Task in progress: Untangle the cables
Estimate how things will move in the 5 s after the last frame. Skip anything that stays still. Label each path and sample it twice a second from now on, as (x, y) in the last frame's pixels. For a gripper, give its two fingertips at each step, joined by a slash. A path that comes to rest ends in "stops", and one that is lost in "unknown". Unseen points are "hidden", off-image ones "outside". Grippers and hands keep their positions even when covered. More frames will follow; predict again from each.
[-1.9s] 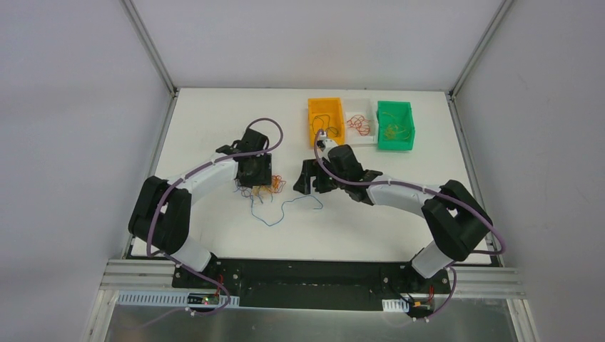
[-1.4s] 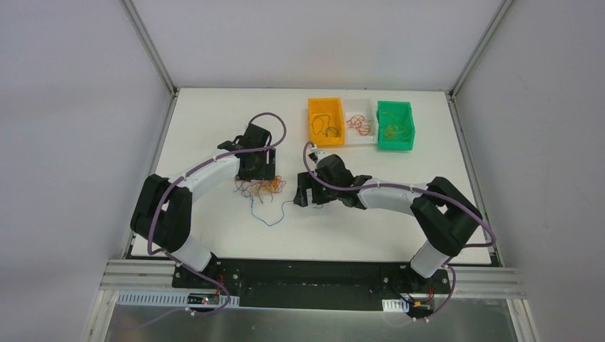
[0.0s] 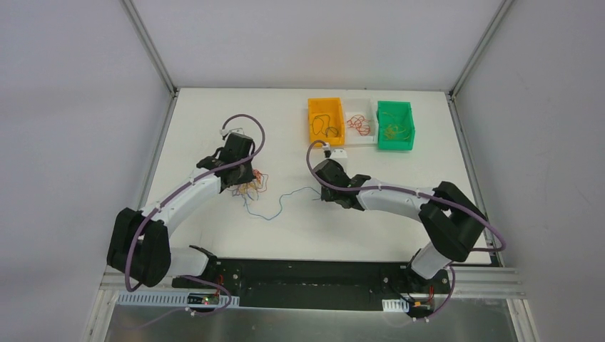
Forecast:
blue cable: (279, 202) (279, 204) (279, 205) (279, 205) (277, 206) (275, 207) (278, 205) (297, 199) (360, 199) (381, 209) (349, 207)
multicoloured cable bundle: (248, 184) (248, 184) (247, 185) (245, 186) (245, 186) (245, 186) (244, 186) (247, 187) (240, 197) (233, 199) (244, 192)
red cable: (253, 181) (253, 181) (251, 181) (249, 182) (248, 182) (248, 182) (247, 182) (249, 185) (241, 199) (234, 201) (244, 192)
robot's left gripper: (247, 176)/(248, 176) (249, 175)/(250, 175) (243, 178)/(244, 178) (242, 180)/(243, 180) (240, 180)/(240, 180) (240, 180)/(240, 180) (239, 179)/(239, 179) (237, 179)/(237, 179) (216, 183)/(217, 183) (215, 183)/(216, 183) (240, 178)/(241, 178)
robot's right gripper: (327, 191)/(327, 191) (312, 191)/(334, 190) (300, 182)/(326, 183) (297, 176)/(323, 182) (285, 176)/(307, 185) (279, 185)/(298, 195) (294, 197)/(294, 197) (354, 192)/(354, 192) (407, 189)/(407, 189) (384, 184)/(384, 184) (338, 166)/(338, 166)

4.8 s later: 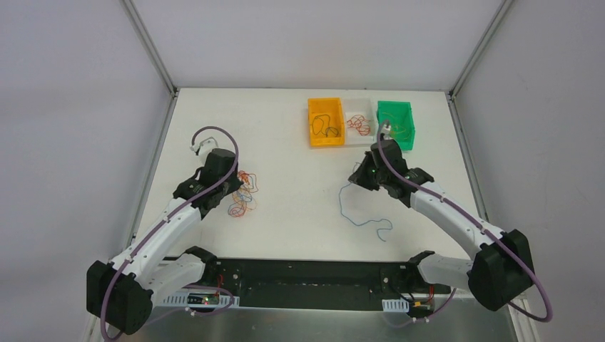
blue cable: (362, 214) (333, 198) (334, 205) (335, 206) (338, 203) (338, 201) (338, 195) (330, 178) (317, 141) (318, 101) (323, 117)
robot's right gripper: (351, 179)/(351, 179) (337, 163)/(337, 163) (335, 186)/(358, 195) (337, 203)/(362, 211) (329, 221)/(350, 206) (337, 214)/(352, 194) (331, 203)/(343, 184) (331, 192)/(331, 192) (311, 127)/(311, 127) (320, 96)/(320, 96) (327, 117)/(327, 117)

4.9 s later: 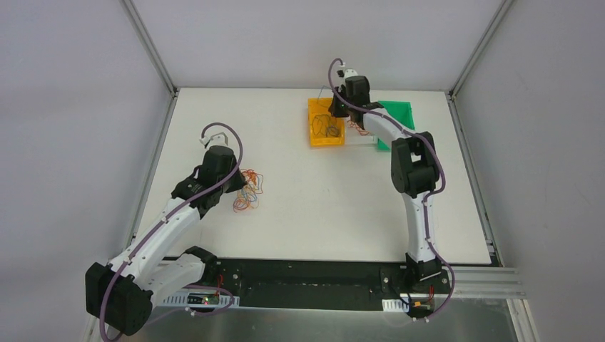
multicoloured cable bundle: (248, 190) (248, 190) (249, 190) (260, 192) (284, 197) (297, 191) (295, 190) (295, 190) (294, 189) (292, 187) (291, 184)
red cable: (248, 190) (248, 190) (249, 190) (260, 192) (286, 195) (298, 189) (297, 189) (297, 189) (295, 188) (293, 186) (292, 182)
robot's left gripper: (242, 177)/(243, 177) (243, 177)/(243, 177) (245, 178)/(245, 177) (255, 180)/(256, 180) (281, 185)/(281, 185) (294, 179)/(294, 179) (295, 183)/(295, 183) (295, 179)/(295, 179) (292, 179)/(293, 179) (291, 176)/(291, 176) (288, 172)/(288, 172)
robot's right gripper: (330, 110)/(330, 110) (326, 125)/(326, 125) (322, 119)/(335, 117) (332, 134)/(350, 133) (341, 169)/(359, 173) (329, 165)/(344, 168) (315, 177)/(329, 177) (317, 173)/(332, 174) (314, 175)/(328, 176) (303, 182)/(313, 182) (289, 190)/(297, 190)

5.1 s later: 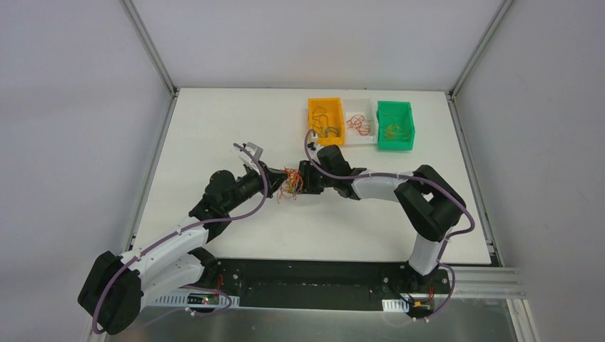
multicoloured cable bundle: (290, 183) (290, 183) (286, 180) (279, 178) (278, 179) (277, 180) (279, 180) (284, 160) (292, 168) (305, 171) (291, 169)
red cable: (291, 181) (291, 181) (287, 179) (287, 175) (281, 178) (279, 179) (280, 179) (286, 159) (293, 166) (307, 166) (312, 165)
robot's left gripper: (288, 172)/(288, 172) (287, 171)/(287, 171) (282, 169)/(283, 169) (269, 168)/(270, 168) (270, 170)/(271, 170) (272, 170)/(273, 170) (274, 171)/(274, 171) (279, 147)/(280, 147) (288, 156)/(289, 156) (306, 157)/(306, 157) (297, 154)/(297, 154)
robot's right gripper: (288, 191)/(295, 191) (288, 193)/(297, 193) (299, 191)/(299, 191) (328, 171)/(328, 171) (326, 169)/(337, 172) (321, 165)/(344, 170) (295, 188)/(313, 188) (295, 187)/(313, 185) (294, 193)/(309, 183) (295, 197)/(306, 186) (307, 181)/(307, 181)

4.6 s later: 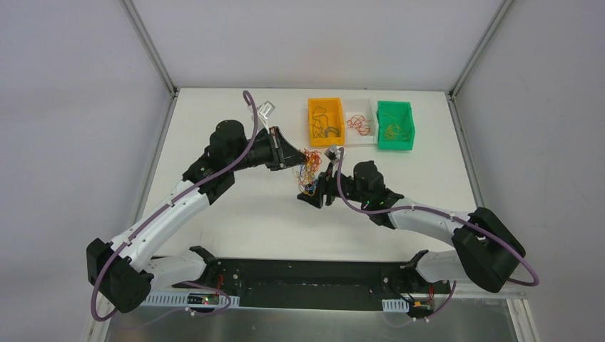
multicoloured cable bundle: (308, 170) (287, 169) (266, 168) (276, 177) (283, 180) (286, 186) (290, 194) (297, 190) stops
red cable: (310, 166) (312, 165) (314, 164) (337, 170) (354, 173) (368, 178) (370, 185) (357, 189) (351, 191) (345, 193) (341, 194)
robot's left gripper: (309, 157)/(309, 157) (288, 152)/(289, 152) (246, 159)/(246, 159) (225, 172)/(228, 171) (218, 176)/(219, 176) (186, 186)/(186, 185) (203, 183)/(207, 180) (252, 179)/(277, 180) (284, 172)/(304, 179) (285, 174)/(302, 185) (289, 178)/(306, 187)
robot's right gripper: (298, 195)/(304, 188) (312, 175)/(312, 175) (366, 159)/(366, 159) (396, 162)/(396, 162) (395, 165)/(395, 165) (436, 180)/(436, 180) (417, 176)/(417, 177) (383, 166)/(401, 185) (349, 182)/(362, 198) (345, 188)/(354, 199) (345, 194)/(345, 194)

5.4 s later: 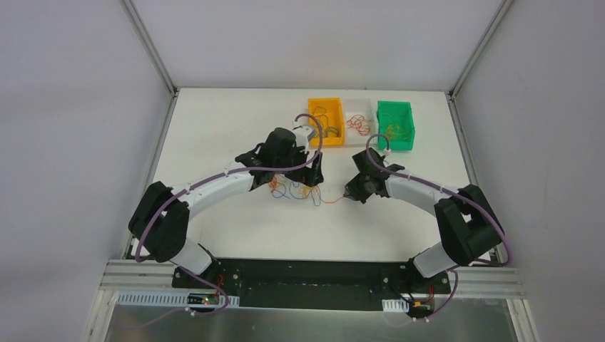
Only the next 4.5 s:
multicoloured cable bundle: (296, 190) (288, 187) (259, 176) (260, 181) (265, 178) (266, 179) (270, 182) (258, 181) stops
red cable: (341, 195) (336, 192) (310, 188) (315, 189) (316, 190) (319, 191) (338, 186) (373, 182) (363, 185) (354, 185)
robot's left gripper: (302, 169)/(323, 178) (302, 183)/(302, 183) (258, 171)/(259, 171) (269, 173)/(269, 173) (272, 168)/(273, 168) (270, 170)/(270, 170) (269, 175)/(269, 174) (250, 175)/(251, 175) (253, 178)/(254, 178) (260, 178)/(261, 178)
robot's right gripper: (346, 194)/(346, 194) (347, 191)/(347, 191) (393, 189)/(393, 189) (349, 176)/(367, 195) (302, 174)/(312, 196) (300, 187)/(300, 187) (351, 170)/(351, 170) (391, 175)/(391, 175) (372, 172)/(372, 172) (366, 167)/(387, 184)

